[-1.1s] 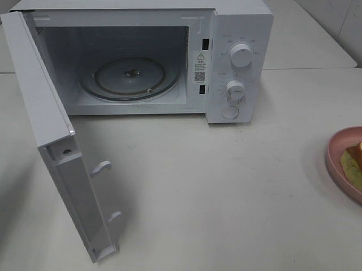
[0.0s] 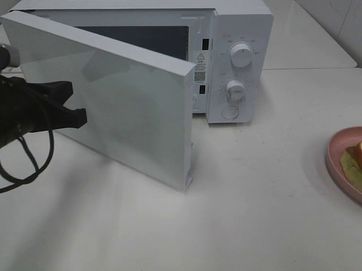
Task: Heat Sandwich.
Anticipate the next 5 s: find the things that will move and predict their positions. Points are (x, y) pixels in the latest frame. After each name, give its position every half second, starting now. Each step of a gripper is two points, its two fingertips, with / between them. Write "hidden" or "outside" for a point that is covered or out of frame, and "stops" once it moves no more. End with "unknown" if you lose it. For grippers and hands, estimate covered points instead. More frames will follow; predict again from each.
white microwave door: (105, 99) (115, 78) (117, 72) (117, 70) stops
black robot gripper: (85, 117)/(72, 89) (144, 96)/(122, 71) (179, 85)/(155, 64) (203, 80)/(178, 62) (218, 79)/(191, 61) (213, 78)/(186, 61) (194, 90)/(169, 72) (190, 113)/(180, 97) (171, 144)/(162, 121) outside outside

